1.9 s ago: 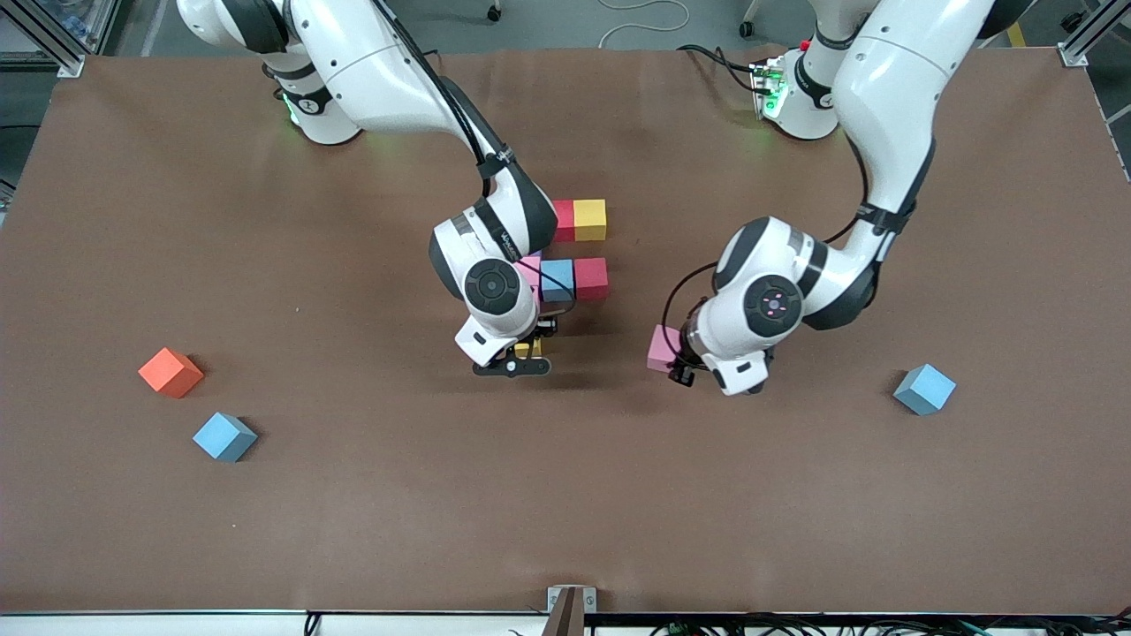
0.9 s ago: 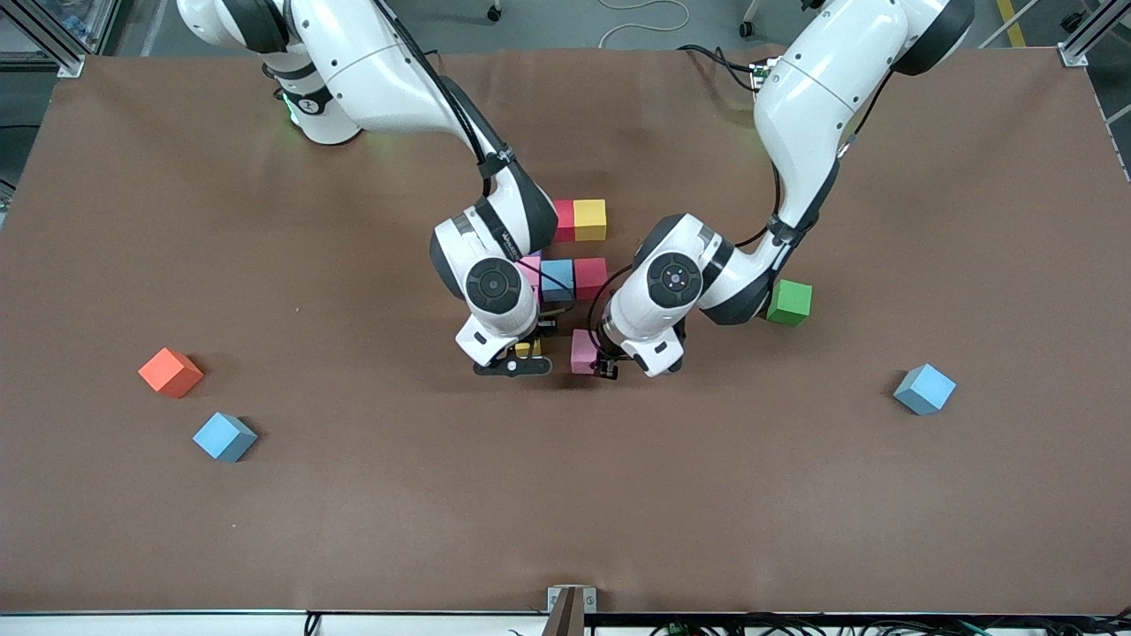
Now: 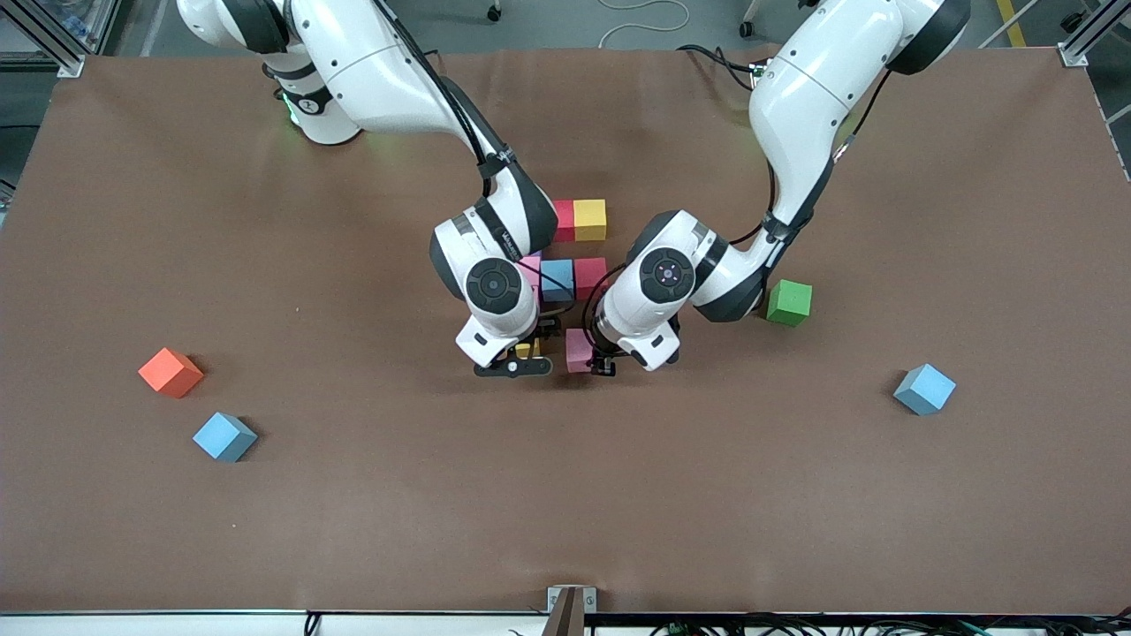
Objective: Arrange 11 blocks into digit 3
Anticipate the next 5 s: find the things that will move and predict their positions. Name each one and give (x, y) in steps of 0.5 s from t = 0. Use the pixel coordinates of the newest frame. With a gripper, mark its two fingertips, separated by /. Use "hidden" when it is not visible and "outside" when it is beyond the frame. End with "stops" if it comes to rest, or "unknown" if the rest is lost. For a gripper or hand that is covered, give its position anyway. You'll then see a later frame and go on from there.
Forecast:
pink block: (583, 350) (572, 344) (565, 343) (562, 341) stops
robot's left gripper: (592, 364)/(592, 337) (580, 354)/(579, 327) (575, 356)/(574, 329) (572, 354)/(572, 328) (572, 353)/(573, 327) (564, 350)/(565, 324) (564, 351)/(566, 323) (560, 360)/(563, 316) (563, 350)/(567, 303) (642, 333)/(653, 284) (749, 324)/(763, 276)
robot's right gripper: (497, 337)/(543, 334) (495, 345)/(542, 343) (435, 360)/(486, 365) (318, 373)/(369, 386) (203, 357)/(259, 364) (154, 321)/(214, 330) (125, 308)/(188, 318) (118, 318)/(182, 328) (114, 299)/(180, 308) (103, 286)/(170, 292) (57, 275)/(130, 279)

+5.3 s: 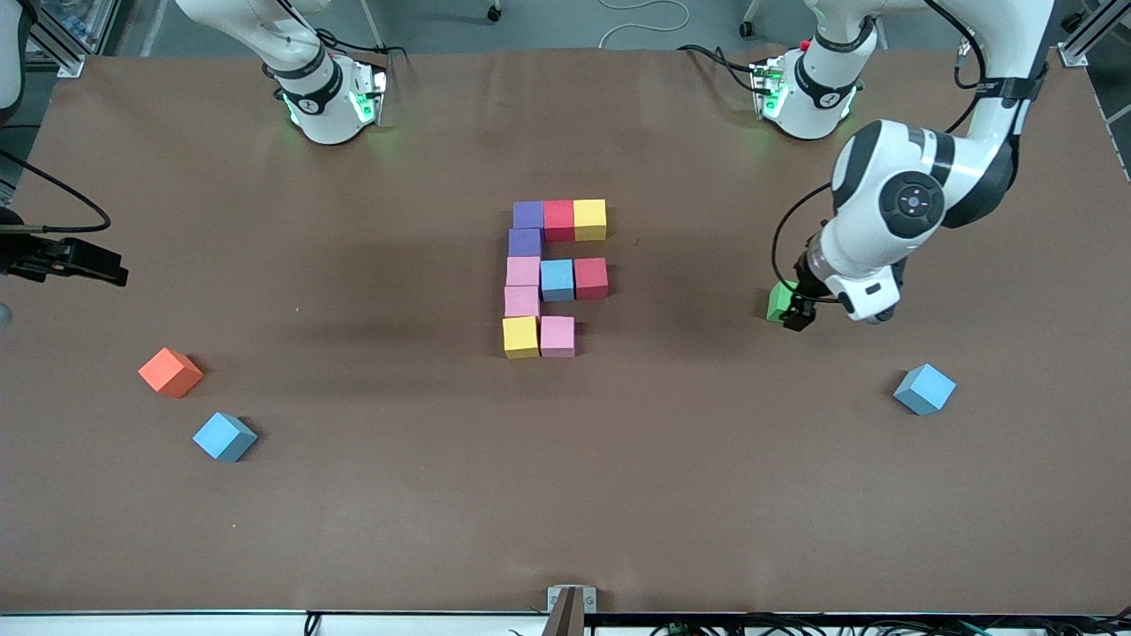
green block: (790, 302) (790, 302) (790, 302) (787, 302) (769, 320) (740, 340) (671, 350) (622, 341) (598, 331) (596, 336) (590, 339)
robot's left gripper: (785, 318)/(797, 272) (811, 318)/(819, 275) (808, 318)/(815, 276) (798, 322)/(805, 281) (793, 330)/(798, 304) (751, 357)/(754, 330) (678, 366)/(680, 338) (627, 357)/(627, 329) (606, 345)/(603, 318) (605, 350)/(601, 323) (599, 352)/(595, 325)
robot's right gripper: (48, 274)/(123, 278) (61, 273)/(133, 276) (52, 271)/(120, 274) (44, 260)/(114, 263) (41, 234)/(112, 236) (26, 193)/(99, 194) (30, 187)/(102, 188) (43, 190)/(116, 189) (46, 194)/(118, 194) (38, 200)/(112, 198) (36, 198)/(112, 195)

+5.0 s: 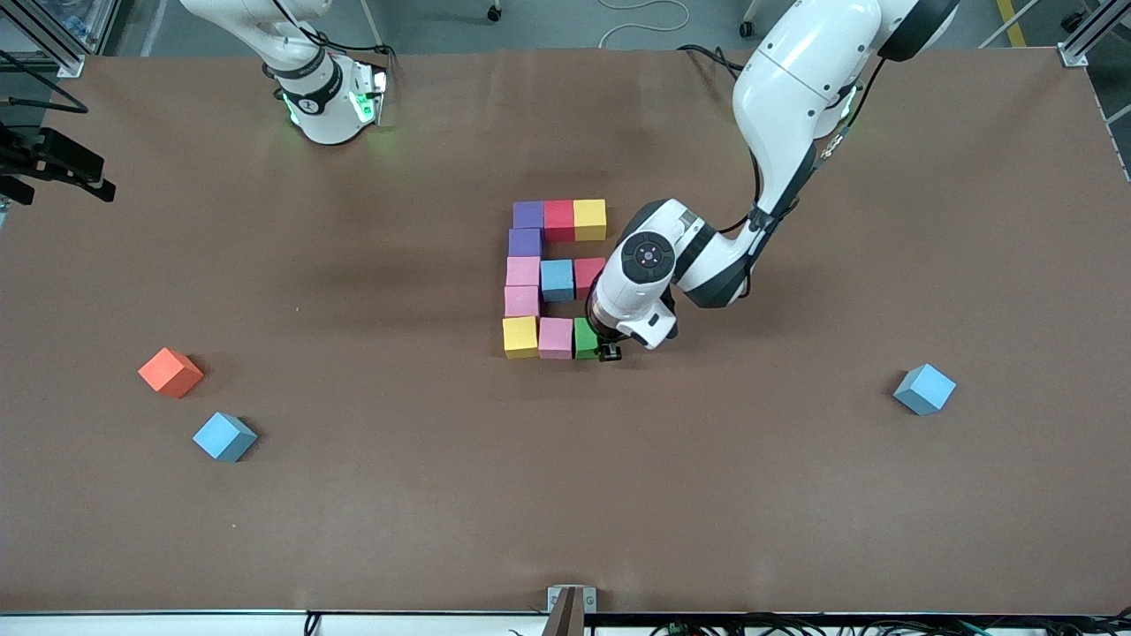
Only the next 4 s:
robot's left gripper: (599, 352)/(595, 325) (602, 356)/(597, 323) (610, 364)/(605, 319) (623, 352)/(632, 302) (739, 314)/(785, 272) (874, 259)/(938, 230) (985, 207)/(1061, 201) (965, 171)/(1041, 166) (947, 184)/(1023, 182)

